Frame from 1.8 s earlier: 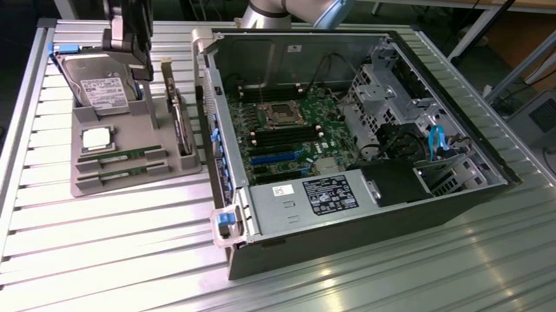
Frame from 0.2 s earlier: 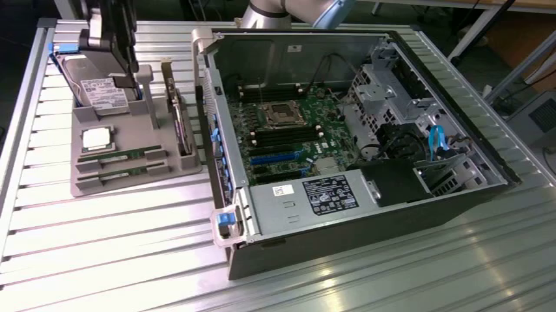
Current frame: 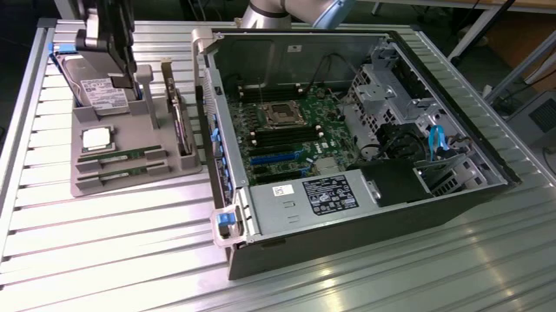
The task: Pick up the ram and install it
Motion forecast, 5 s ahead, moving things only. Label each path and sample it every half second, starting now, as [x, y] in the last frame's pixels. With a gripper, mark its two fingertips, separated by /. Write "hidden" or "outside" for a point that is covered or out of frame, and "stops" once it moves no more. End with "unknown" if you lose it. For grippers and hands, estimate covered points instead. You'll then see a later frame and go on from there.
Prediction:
black robot gripper: [110, 74]/[122, 87] [108, 79]/[121, 91] [107, 84]/[120, 95] [107, 88]/[119, 99] [104, 91]/[117, 101] [102, 93]/[115, 103] [100, 95]/[113, 105] [99, 97]/[112, 106] [97, 98]/[111, 107] [96, 100]/[109, 109] [93, 103]/[107, 111]

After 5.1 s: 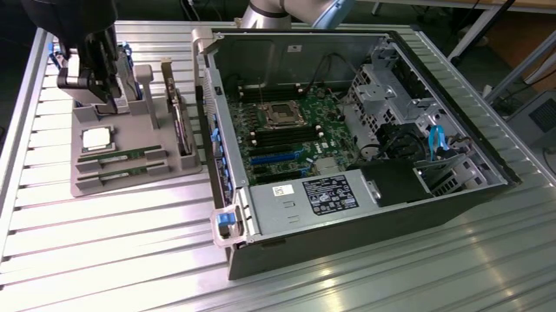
black robot gripper: [93, 103]/[107, 112] [92, 105]/[106, 114] [91, 107]/[104, 115] [90, 109]/[103, 117] [88, 111]/[102, 118] [87, 112]/[101, 120] [86, 114]/[100, 122] [85, 116]/[99, 123] [84, 118]/[98, 125] stops

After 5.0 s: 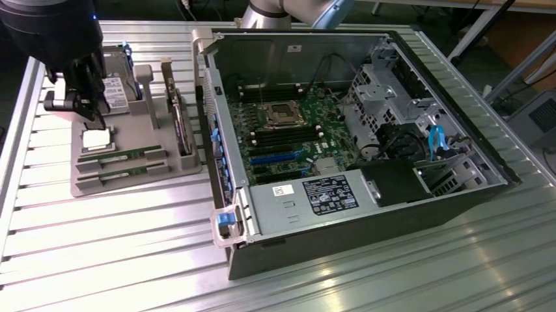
black robot gripper: [82, 121]/[96, 128] [80, 123]/[94, 130] [79, 125]/[93, 131] [80, 126]/[94, 132] [82, 129]/[95, 135] [86, 131]/[98, 137] [90, 135]/[101, 139] [93, 137]/[104, 141] [95, 139]/[105, 143] stops

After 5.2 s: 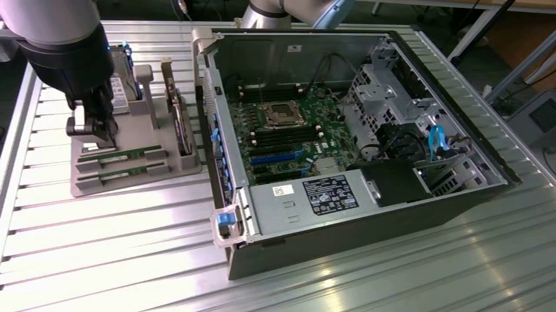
black robot gripper: [96, 142]/[106, 146] [97, 143]/[107, 147] [97, 145]/[107, 148] [97, 146]/[107, 149] [98, 147]/[107, 150] [99, 149]/[107, 151] [99, 150]/[108, 152] [100, 152]/[109, 154] [101, 154]/[109, 156] stops

